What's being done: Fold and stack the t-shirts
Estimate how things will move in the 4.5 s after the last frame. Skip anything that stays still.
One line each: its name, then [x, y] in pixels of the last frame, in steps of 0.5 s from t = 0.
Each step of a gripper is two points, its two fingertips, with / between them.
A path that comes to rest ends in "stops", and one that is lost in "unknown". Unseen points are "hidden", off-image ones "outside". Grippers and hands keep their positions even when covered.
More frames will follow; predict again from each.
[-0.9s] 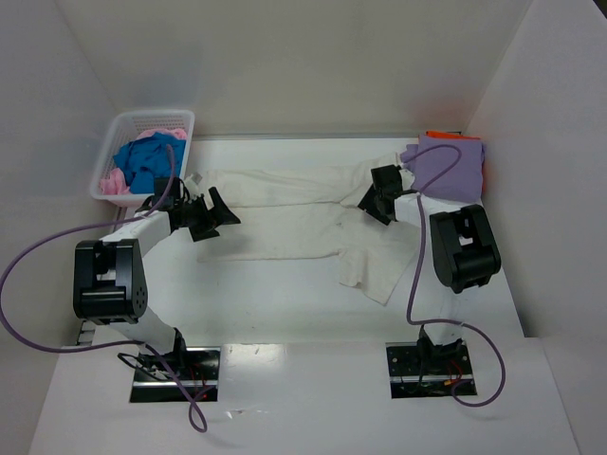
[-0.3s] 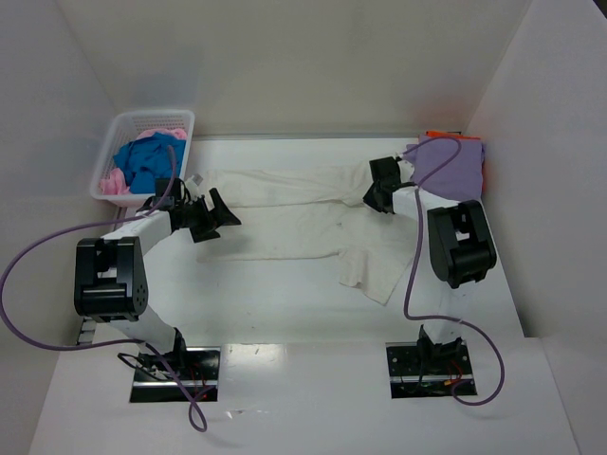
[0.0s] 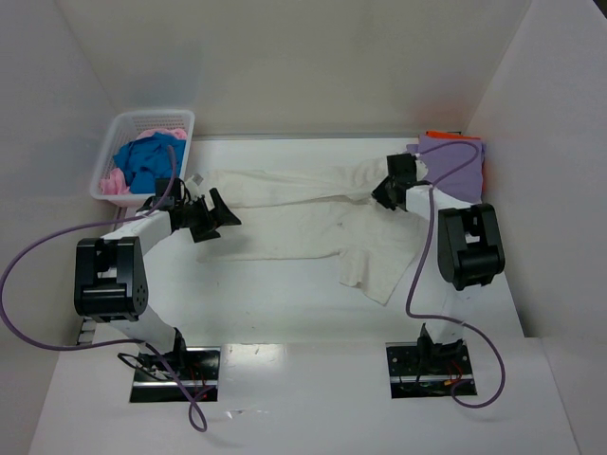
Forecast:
robot's right gripper: [376, 197]/[378, 198] [371, 193]/[381, 204] [360, 197]/[374, 208] [360, 202]/[364, 204] [378, 185]/[380, 186] [369, 199]/[383, 210] [348, 205]/[364, 211] [346, 207]/[360, 210] [351, 199]/[365, 202] [356, 199]/[356, 199]

